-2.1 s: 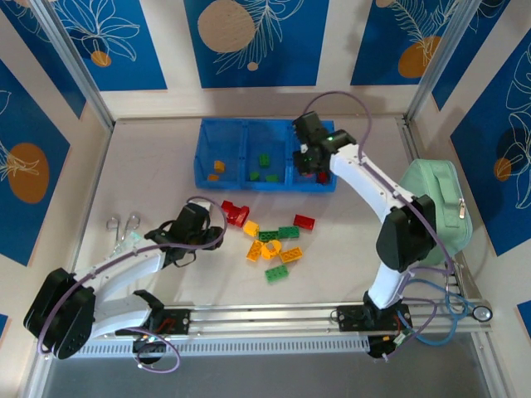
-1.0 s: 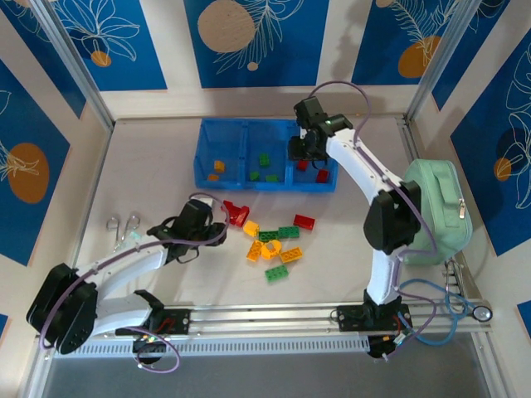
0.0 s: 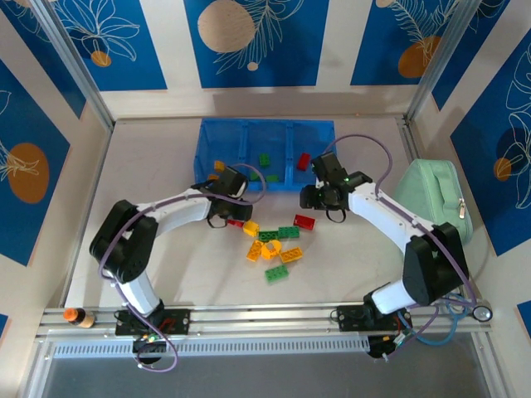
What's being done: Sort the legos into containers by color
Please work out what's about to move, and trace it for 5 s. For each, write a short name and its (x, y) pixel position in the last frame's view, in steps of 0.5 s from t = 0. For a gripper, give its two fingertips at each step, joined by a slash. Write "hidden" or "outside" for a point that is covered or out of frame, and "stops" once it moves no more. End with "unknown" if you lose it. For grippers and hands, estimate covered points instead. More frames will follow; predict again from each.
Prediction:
long red brick: (242, 217) (243, 218) (244, 215) (266, 190) (296, 169) (303, 172) (304, 177) hidden hidden hidden (303, 176)
long red brick: (304, 222) (304, 222) (304, 222) (304, 222) (304, 222) (304, 222) (304, 223) (305, 223) (306, 222) (313, 195) (321, 157)
robot's left gripper: (235, 211)/(247, 213) (239, 213)/(247, 215) (242, 212)/(248, 214) (269, 175)/(275, 178) (301, 156)/(307, 158) (300, 152)/(314, 159) (274, 162)/(289, 172) (238, 213)/(253, 220) (222, 226)/(238, 231) (177, 209)/(196, 206) (185, 230)/(202, 224)
robot's right gripper: (307, 201)/(323, 201) (315, 205)/(330, 207) (320, 209)/(335, 211) (332, 220)/(346, 224) (329, 225)/(343, 229) (326, 226)/(343, 231) (311, 226)/(333, 230) (295, 219)/(319, 223) (298, 222)/(314, 225) (302, 187)/(318, 190) (318, 156)/(334, 160)

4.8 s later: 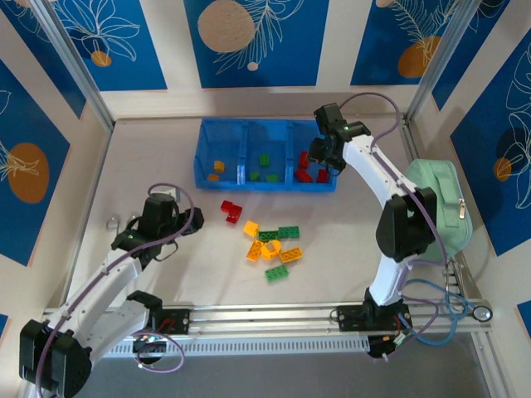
long red brick: (324, 162) (318, 151) (312, 167) (312, 167) (312, 167) (312, 167) (312, 167) (312, 167) (315, 161) (320, 152) (320, 152)
long red brick: (234, 215) (234, 215) (234, 215) (234, 215) hidden hidden (268, 167) (288, 163) (308, 164) (308, 172) (308, 172)
robot's left gripper: (180, 219)/(198, 214) (186, 230)/(203, 224) (187, 230)/(204, 225) (207, 216)/(226, 215) (223, 218)/(236, 219) (233, 219)/(240, 221) (247, 194)/(254, 196) (291, 166)/(298, 168) (300, 159)/(310, 162) (282, 164)/(297, 170) (227, 200)/(244, 204)
robot's right gripper: (317, 159)/(333, 163) (311, 150)/(327, 153) (303, 153)/(325, 156) (303, 162)/(326, 166) (312, 194)/(334, 198) (317, 197)/(339, 202) (321, 218)/(342, 224) (315, 229)/(336, 235) (317, 229)/(339, 235) (316, 229)/(338, 235) (278, 209)/(301, 208)

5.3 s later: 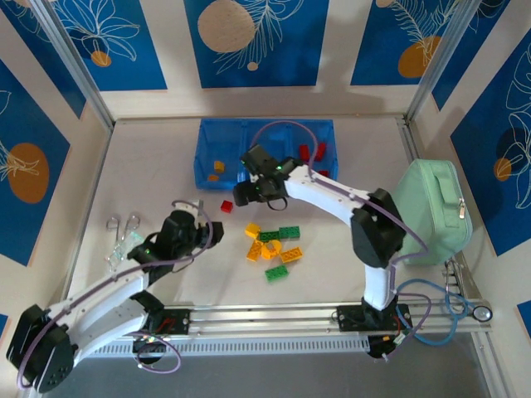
small red brick: (227, 206) (227, 206) (227, 206) (227, 207) (238, 211) (295, 172) (307, 168) (312, 167) hidden hidden hidden
robot's left gripper: (203, 225)/(219, 225) (192, 244)/(207, 242) (191, 247)/(207, 244) (191, 248)/(207, 245) (196, 246)/(212, 243) (217, 237)/(234, 239) (227, 238)/(244, 241) (232, 237)/(248, 241) stops
robot's right gripper: (243, 199)/(266, 193) (221, 204)/(241, 197) (220, 212)/(239, 205) (224, 209)/(236, 205) (238, 211)/(247, 208) (288, 172)/(299, 172) (300, 168)/(310, 169) (310, 159)/(321, 160) (306, 161)/(325, 162) (310, 173)/(317, 173) (308, 186)/(315, 186)

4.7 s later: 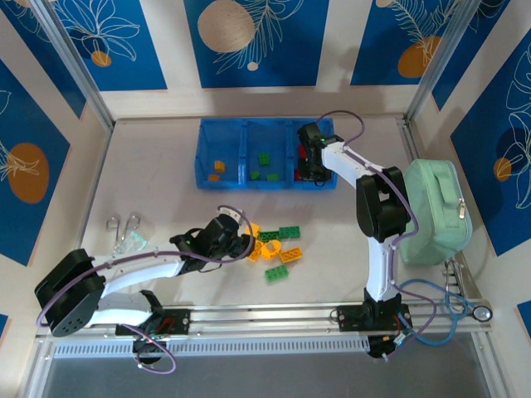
long yellow brick: (255, 250) (255, 250) (255, 250) (255, 250) hidden hidden hidden (227, 173) stops
robot's left gripper: (235, 236)/(251, 240) (234, 237)/(250, 242) (239, 242)/(255, 247) (248, 250)/(261, 256) (250, 251)/(255, 253) (224, 189)/(230, 189) (216, 170)/(221, 169) (210, 161)/(222, 160) (195, 180)/(209, 179) (186, 220)/(200, 218) (186, 227)/(200, 224)
robot's right gripper: (308, 179)/(315, 179) (308, 185)/(316, 185) (304, 166)/(317, 167) (310, 188)/(323, 189) (312, 189)/(325, 190) (308, 202)/(320, 204) (301, 212)/(313, 213) (284, 220)/(302, 220) (247, 222)/(266, 212) (244, 237)/(258, 222) (246, 231)/(251, 225)

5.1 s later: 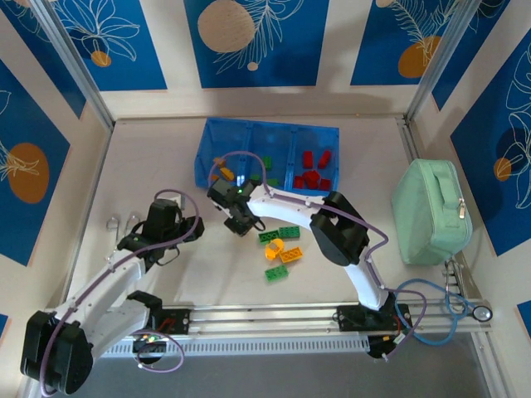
yellow arch brick: (275, 249) (275, 249) (275, 249) (275, 249) (275, 249) (275, 249) (275, 249) (277, 247) (279, 246) (279, 244) (274, 236)
robot's left gripper: (186, 226)/(199, 224) (185, 228)/(198, 226) (184, 229)/(197, 226) (191, 229)/(205, 228) (224, 231)/(239, 235) (261, 239)/(274, 249) (271, 245)/(283, 255) (268, 243)/(280, 253) (268, 244)/(279, 253) (271, 242)/(278, 247) (266, 239)/(271, 243)
robot's right gripper: (243, 227)/(249, 221) (221, 176)/(228, 171) (221, 171)/(231, 164) (222, 167)/(238, 155) (261, 179)/(284, 171) (296, 203)/(320, 201) (316, 210)/(340, 214) stops

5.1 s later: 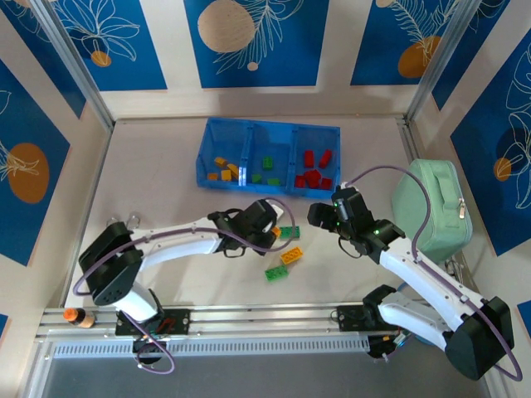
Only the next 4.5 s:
yellow arch brick: (272, 235) (232, 194) (216, 160) (215, 166) stops
robot's left gripper: (264, 235)/(269, 238) (228, 201)/(234, 202) (211, 161)/(217, 160) (208, 148)/(221, 147) (208, 181)/(221, 181) (205, 218)/(218, 217) (205, 219)/(218, 219) (205, 218)/(218, 218) (207, 233)/(220, 234) (204, 236)/(217, 236)
robot's right gripper: (316, 211)/(339, 215) (313, 212)/(336, 217) (306, 217)/(328, 221) (302, 221)/(328, 224) (282, 221)/(310, 221) (280, 232)/(306, 229) (283, 234)/(304, 232) (284, 233)/(301, 232) (269, 178)/(286, 176) (261, 164)/(278, 162)

